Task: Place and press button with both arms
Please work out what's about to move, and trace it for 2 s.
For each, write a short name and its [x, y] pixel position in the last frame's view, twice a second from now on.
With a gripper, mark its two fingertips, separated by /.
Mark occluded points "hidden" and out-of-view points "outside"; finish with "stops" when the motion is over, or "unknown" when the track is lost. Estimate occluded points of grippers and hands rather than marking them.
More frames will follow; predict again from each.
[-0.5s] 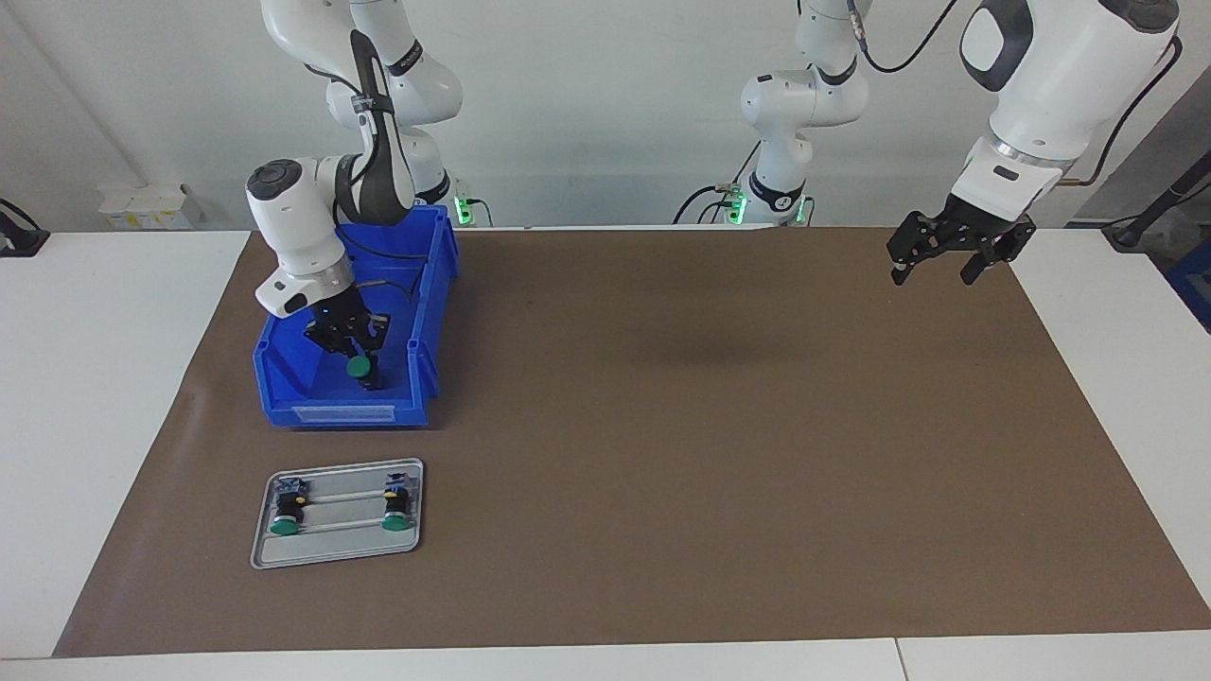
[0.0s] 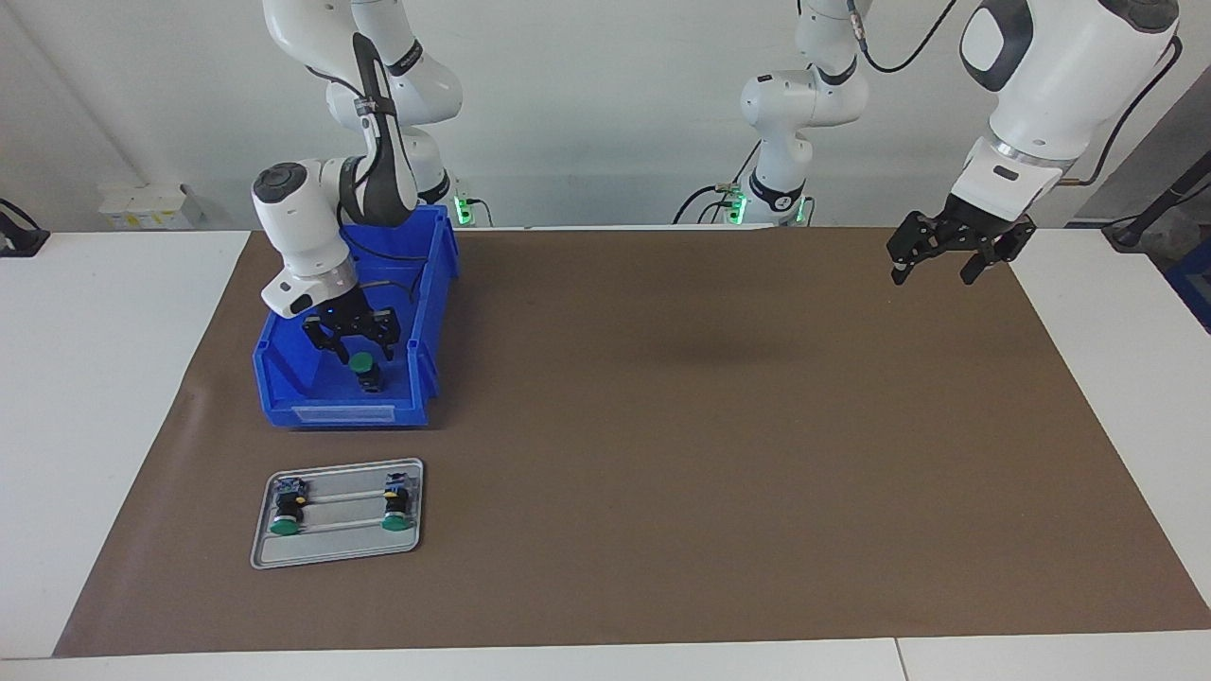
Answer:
robot's right gripper: [349, 361]/[388, 358] [324, 350]/[378, 344] [249, 280]/[314, 277] [221, 248]/[289, 250] [205, 249]/[272, 252]

